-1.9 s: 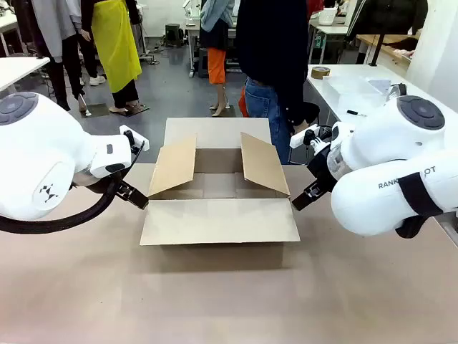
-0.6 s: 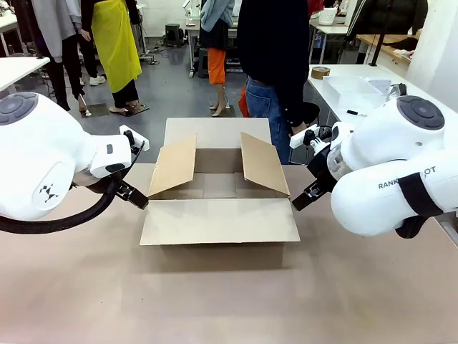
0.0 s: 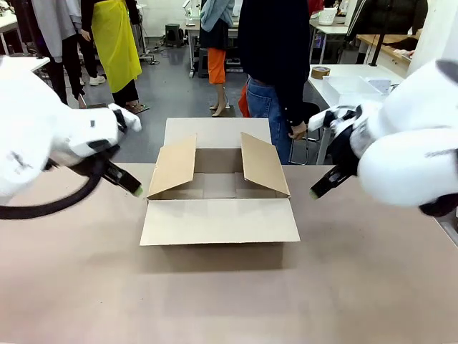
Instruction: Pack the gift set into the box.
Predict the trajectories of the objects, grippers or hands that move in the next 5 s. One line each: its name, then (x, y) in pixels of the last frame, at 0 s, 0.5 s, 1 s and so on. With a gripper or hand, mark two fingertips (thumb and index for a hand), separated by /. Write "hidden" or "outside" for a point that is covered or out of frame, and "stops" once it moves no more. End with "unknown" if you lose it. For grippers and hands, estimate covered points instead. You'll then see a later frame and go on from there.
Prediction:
hand on the left: (289, 135)/(297, 139) (291, 135)/(299, 138) (296, 132)/(304, 135) (321, 117)/(329, 120) (346, 102)/(354, 105) (366, 90)/(374, 92) (367, 88)/(375, 89) (367, 86)/(376, 86) (367, 84)/(376, 84) outside outside
robot's left gripper: (137, 193)/(112, 178) (30, 132)/(9, 134) outside outside outside (131, 145)/(103, 156) (147, 144)/(115, 157) (152, 143)/(118, 151) (186, 134)/(150, 135) (216, 149)/(183, 148) (204, 160)/(172, 153)
robot's right gripper: (339, 177)/(314, 193) (423, 162)/(400, 154) outside outside (436, 176)/(429, 152) (293, 153)/(266, 150) (280, 178)/(247, 184) (275, 173)/(242, 179) stops

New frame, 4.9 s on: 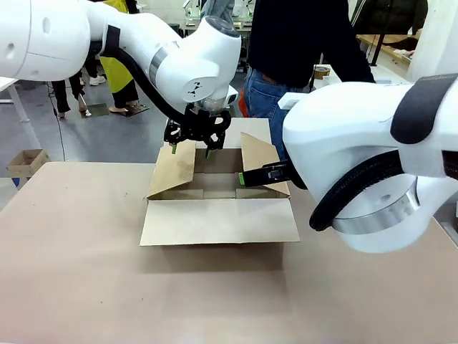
hand on the left: outside outside outside (369, 86)/(380, 85) (379, 86)/(389, 85) (405, 77)/(414, 73) (410, 62)/(415, 53) outside outside outside outside
robot's left gripper: (207, 157)/(175, 152) (194, 165)/(163, 155) (181, 159)/(149, 147) (153, 138)/(116, 131) (133, 140)/(97, 142) (127, 156)/(98, 165) (126, 154)/(95, 162) stops
robot's right gripper: (275, 173)/(242, 179) (275, 173)/(242, 179) (275, 173)/(242, 179) (275, 173)/(242, 179) (275, 173)/(242, 179) (275, 173)/(242, 179) (271, 169)/(239, 178) (287, 140)/(253, 151) (281, 145)/(247, 159) (258, 158)/(226, 171) (251, 157)/(220, 168)

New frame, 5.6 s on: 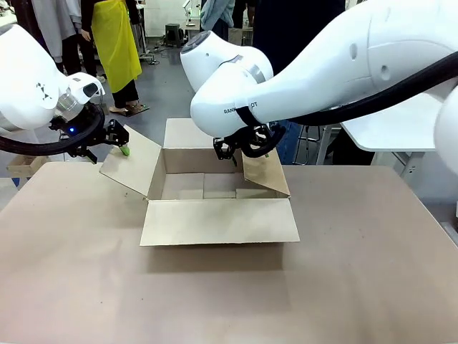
white plastic basket: hidden hidden hidden (354, 92) hidden hidden hidden hidden (298, 107) (250, 94) (227, 111)
gray zippered pouch: hidden hidden hidden hidden hidden hidden hidden hidden (297, 97) (253, 83) (231, 101)
white power strip: hidden hidden hidden hidden hidden hidden hidden hidden (306, 109) (261, 94) (239, 113)
white marker with black cap: hidden hidden hidden hidden hidden hidden hidden hidden hidden (192, 90) (189, 114)
black and red pen: hidden hidden hidden hidden hidden hidden hidden hidden hidden (199, 91) (195, 115)
hand on the left: outside outside outside outside outside outside outside outside (268, 90)/(268, 102) (217, 70)/(212, 78) (197, 73)/(190, 82)
hand on the right: outside outside outside (355, 102)/(365, 103) outside outside outside outside outside (286, 77)/(283, 97) (277, 85)/(278, 106)
robot's right gripper: (267, 155)/(237, 163) (282, 143)/(252, 151) (314, 142)/(282, 147) (319, 150)/(287, 149) (319, 149)/(287, 149) (319, 149)/(287, 148) (341, 164)/(310, 157) (336, 163)/(305, 155) stops

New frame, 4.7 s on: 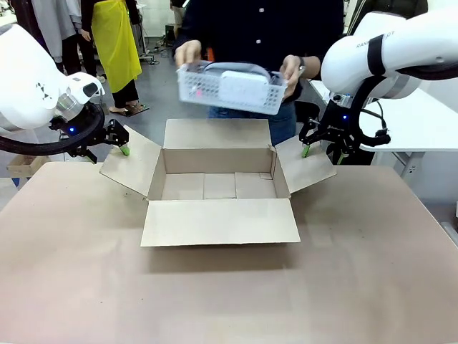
white plastic basket: (231, 88) (225, 126) (218, 164) (215, 179) stops
gray zippered pouch: (235, 77) (228, 117) (221, 157) (218, 173) stops
white power strip: (243, 88) (237, 129) (230, 170) (228, 186) stops
white marker with black cap: (192, 90) (187, 130) (181, 170) (178, 186) (178, 186) (178, 186) (178, 186) (178, 186) hidden hidden hidden
black and red pen: (199, 91) (192, 131) (186, 172) (183, 188) (183, 188) (183, 188) (183, 188) (183, 188) hidden hidden hidden
hand on the left: (196, 62)/(189, 69) (198, 80)/(191, 91) (201, 99)/(193, 112) (212, 89)/(216, 97) outside outside outside (139, 134)/(151, 149) (133, 150)/(147, 167) (129, 181)/(144, 197) (145, 194)/(152, 213)
hand on the right: (286, 77)/(283, 97) (271, 90)/(274, 112) (257, 102)/(264, 127) (260, 108)/(254, 119) (271, 141)/(275, 150) (273, 144)/(278, 153) (274, 143)/(281, 153) (302, 130)/(295, 147) (293, 134)/(286, 154) (273, 145)/(284, 161) (247, 151)/(265, 163)
robot's left gripper: (126, 153)/(95, 161) (126, 153)/(95, 161) (126, 153)/(95, 161) (126, 153)/(95, 161) (127, 148)/(97, 157) (51, 87)/(52, 121) (30, 101)/(41, 138) (25, 87)/(38, 126) stops
robot's right gripper: (337, 163)/(306, 155) (337, 163)/(306, 155) (337, 163)/(306, 155) (337, 163)/(306, 155) (335, 160)/(305, 151) (365, 131)/(350, 103) (370, 133)/(360, 102) stops

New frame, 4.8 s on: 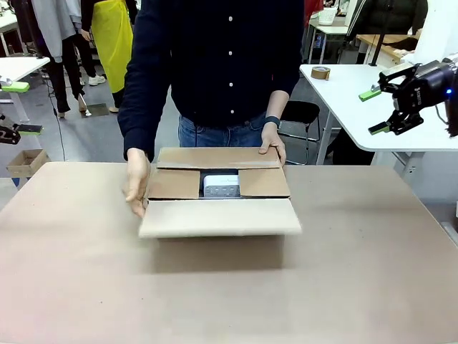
brown cardboard box: (220, 192) (220, 189) (221, 196) (223, 204) (223, 208) stops
hand on the left: (127, 200)/(142, 215) (171, 186)/(167, 210) (188, 174)/(171, 190) (198, 163)/(168, 167) (202, 159)/(169, 161) (201, 159)/(171, 168) stops
hand on the right: (260, 152)/(282, 166) (228, 151)/(239, 158) (233, 161)/(246, 173) (247, 175)/(266, 193) (252, 175)/(272, 195) (250, 166)/(269, 184) (248, 159)/(267, 176) (248, 159)/(267, 177) (248, 159)/(268, 177) (249, 159)/(267, 176) (250, 158)/(267, 172)
robot's left gripper: (26, 90)/(39, 129) (26, 90)/(39, 129) (26, 90)/(39, 129) (26, 90)/(39, 129) (26, 90)/(39, 129) (70, 92)/(82, 122) (148, 127)/(149, 125) (148, 129)/(149, 126) (161, 153)/(170, 135) (176, 210)/(188, 186) (191, 208)/(198, 184)
robot's right gripper: (369, 131)/(359, 101) (369, 131)/(359, 101) (369, 131)/(359, 101) (369, 131)/(359, 101) (369, 131)/(359, 101) (331, 133)/(321, 108) (261, 116)/(254, 112) (266, 105)/(261, 105) (247, 124)/(251, 147) (232, 167)/(234, 190) (240, 174)/(242, 193)

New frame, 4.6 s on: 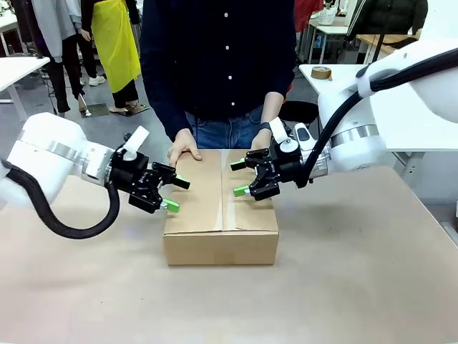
roll of brown packing tape: (321, 72) (321, 72) (321, 72) (321, 72) (321, 72) (321, 72) (322, 72) (303, 76) (250, 89) (239, 97) (235, 105)
hand on the left: (201, 159)/(172, 172) (199, 157)/(173, 169) (198, 155)/(173, 167) (196, 153)/(173, 164) (223, 150)/(214, 156) (249, 151)/(242, 157) (278, 119)/(272, 125) (281, 95)/(277, 102) (241, 97)/(244, 104) (232, 80)/(226, 87) (232, 109)/(222, 116)
hand on the right: (249, 159)/(267, 176) (250, 157)/(266, 172) (251, 155)/(266, 167) (253, 153)/(266, 162) (266, 147)/(273, 151) (304, 90)/(312, 87) (313, 72)/(322, 70) (294, 71)/(303, 74) (245, 78)/(256, 86) (238, 79)/(246, 94) (236, 88)/(238, 102)
robot's left gripper: (181, 210)/(191, 186) (192, 208)/(199, 184) (195, 203)/(199, 180) stops
robot's right gripper: (232, 169)/(234, 192) (239, 176)/(242, 194) stops

